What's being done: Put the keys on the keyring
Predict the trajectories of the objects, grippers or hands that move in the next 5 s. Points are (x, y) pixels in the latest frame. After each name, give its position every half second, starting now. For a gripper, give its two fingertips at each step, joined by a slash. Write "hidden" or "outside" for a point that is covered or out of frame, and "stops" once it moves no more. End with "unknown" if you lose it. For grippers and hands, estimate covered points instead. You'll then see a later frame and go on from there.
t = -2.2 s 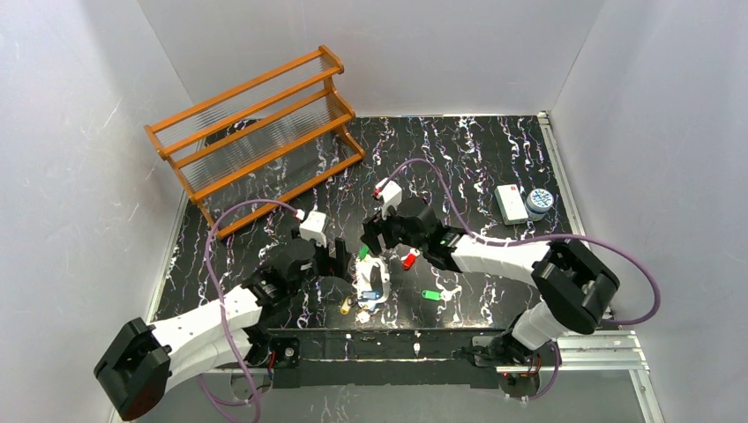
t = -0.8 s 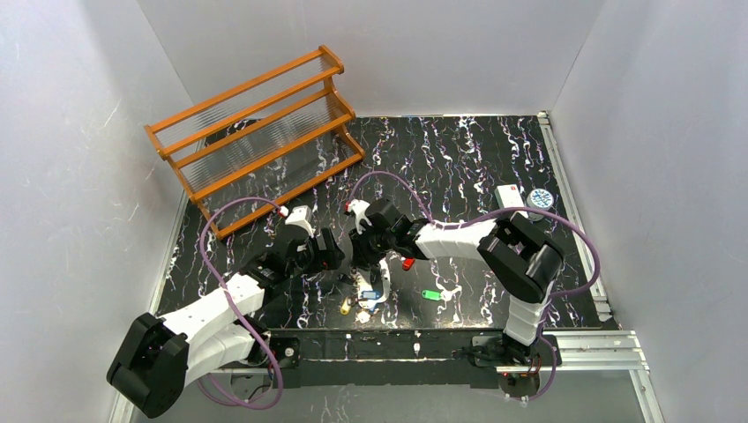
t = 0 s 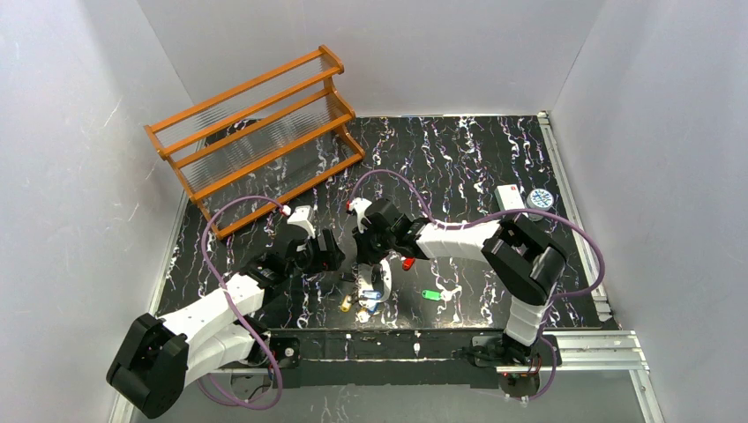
large keyring with tagged keys: (370, 284) (372, 287) (380, 292) (391, 302) (391, 304) (390, 305) (389, 305) (389, 305) (389, 305) (386, 302) (382, 298)
robot's left gripper: (314, 254)/(341, 256) (322, 237)/(345, 249) (336, 239)/(352, 258) (357, 266)/(366, 284) (367, 275)/(374, 297) (377, 282)/(380, 301) (379, 275)/(383, 296) (381, 277)/(383, 285) (380, 275)/(381, 278) (381, 277)/(382, 279) (374, 275)/(375, 277)
robot's right gripper: (358, 260)/(358, 260) (358, 262)/(358, 262) (368, 270)/(368, 270) (382, 278)/(382, 278) (384, 280)/(384, 280) (383, 280)/(383, 280) (383, 281)/(383, 281) (383, 282)/(383, 282) (382, 282)/(382, 282) (383, 283)/(383, 283) (389, 283)/(392, 248)

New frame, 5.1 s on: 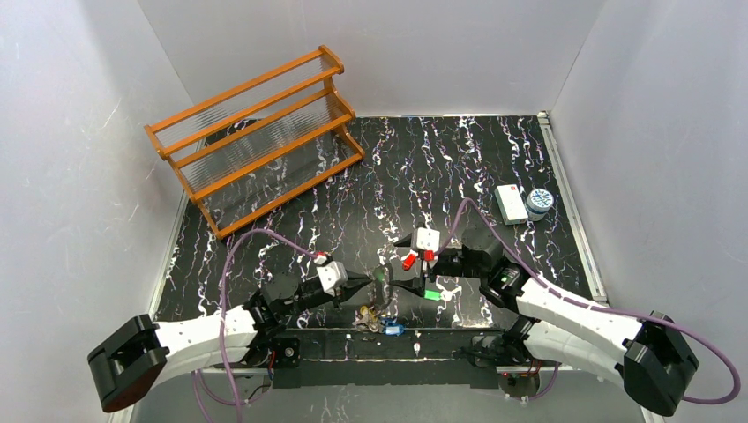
robot's left gripper: (370, 274)/(371, 276) (365, 267)/(367, 269) (366, 268)/(367, 269) (364, 264)/(365, 265) (366, 268)/(367, 271) (366, 269)/(367, 271) (360, 260)/(368, 276) (361, 263)/(367, 278) (370, 272)/(373, 284) (375, 271)/(376, 277) (376, 269)/(376, 271)
robot's right gripper: (388, 281)/(393, 246) (385, 282)/(389, 251) (380, 278)/(381, 269) (375, 278)/(375, 271) (368, 272)/(368, 265) (368, 272)/(368, 272) (372, 270)/(372, 270) (379, 273)/(379, 273) stops

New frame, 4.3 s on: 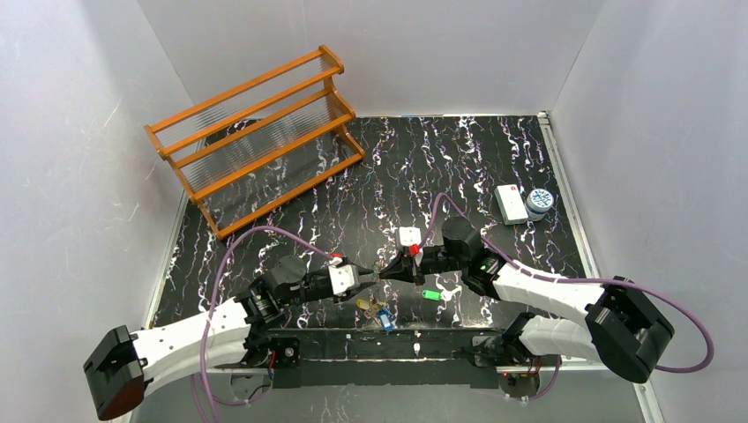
large keyring with tagged keys: (376, 293) (376, 293) (372, 293) (368, 292) (365, 290) stops
robot's left gripper: (373, 269)/(375, 279) (377, 271)/(377, 274) (366, 267)/(367, 270) (363, 267)/(364, 269) (359, 262)/(361, 265) (359, 262)/(360, 264) (359, 264)/(360, 266) (358, 265)/(360, 267) (358, 265)/(360, 267) (356, 263)/(357, 265) (357, 258)/(359, 260)
robot's right gripper: (378, 275)/(378, 275) (378, 276)/(378, 276) (379, 278)/(379, 258) (381, 279)/(381, 258) (383, 263)/(398, 236) (402, 250)/(426, 245) (413, 256)/(430, 256) (411, 242)/(421, 242) (416, 250)/(420, 249) (413, 242)/(413, 242) (399, 244)/(399, 244)

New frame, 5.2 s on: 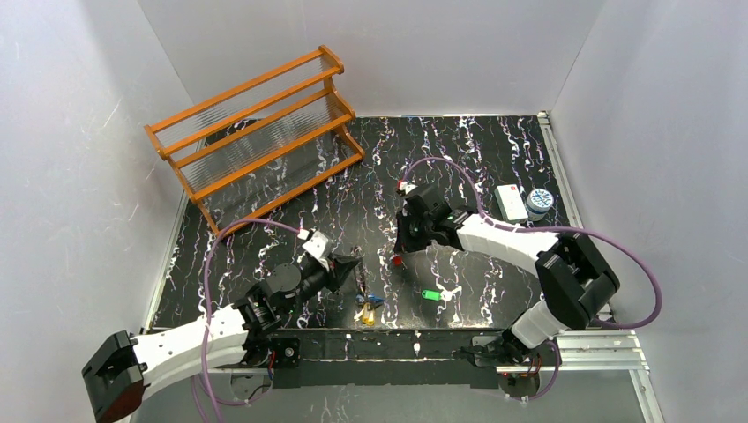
key with red tag: (397, 258) (399, 258) (398, 252) (395, 251) (387, 263) (382, 275) (380, 276) (378, 277) (376, 275) stops
robot's left gripper: (354, 257)/(356, 258) (354, 258)/(356, 259) (354, 257)/(356, 258) (355, 256)/(356, 258) (363, 260)/(364, 262) stops
robot's right gripper: (395, 250)/(395, 250) (393, 253)/(393, 253) (398, 239)/(398, 239) (395, 239)/(395, 239) (383, 251)/(383, 251) (376, 266)/(376, 266) (372, 265)/(372, 265) (373, 268)/(373, 268) (373, 262)/(373, 262) stops

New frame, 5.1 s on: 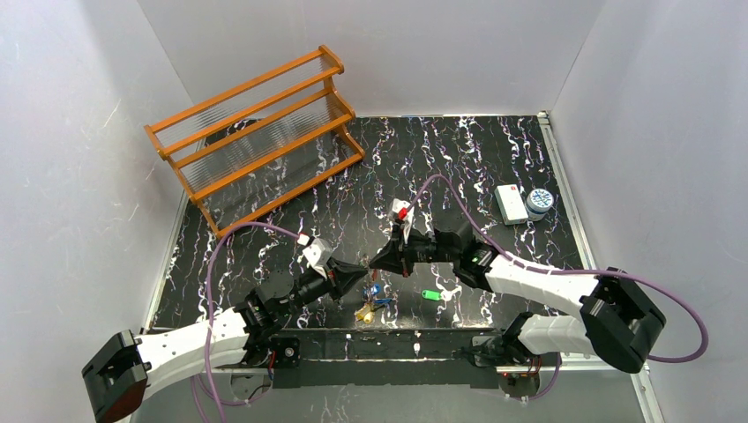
robot's left gripper: (365, 266)/(366, 267) (365, 265)/(366, 267) (363, 266)/(365, 267) (363, 270)/(364, 273) (363, 272)/(364, 274) (364, 272)/(365, 275) (354, 258)/(356, 260) stops

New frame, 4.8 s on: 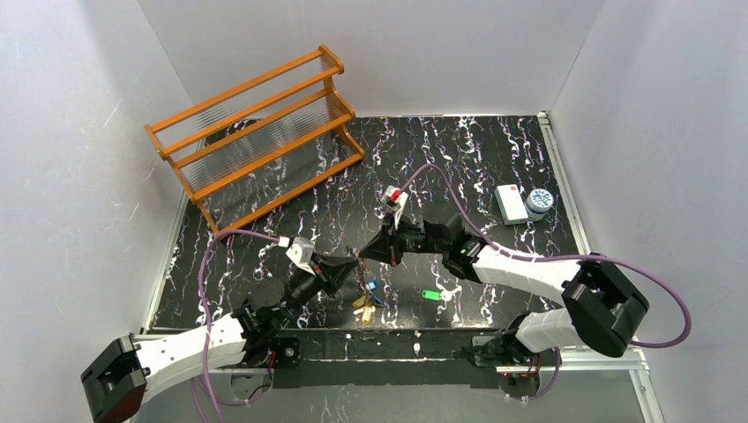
key with red tag: (362, 265) (363, 265) (363, 267) (364, 271) (369, 284) (369, 285) (369, 286) (368, 287) (367, 287) (365, 287) (371, 280)
robot's left gripper: (355, 257)/(356, 258) (353, 255)/(355, 256) (353, 253)/(354, 255) (355, 255)/(357, 257) (363, 266)/(364, 268) (364, 268)/(365, 270) (364, 269)/(365, 271) (364, 269)/(366, 271) (364, 268)/(365, 270) (363, 267)/(365, 270) (347, 250)/(361, 268)
robot's right gripper: (359, 252)/(359, 252) (361, 250)/(361, 250) (362, 260)/(367, 252) (368, 254)/(378, 234) (369, 276)/(369, 258) (374, 282)/(373, 271) (372, 283)/(371, 269) (370, 277)/(369, 270) (368, 277)/(368, 273) (367, 274)/(367, 274) (373, 270)/(373, 270)

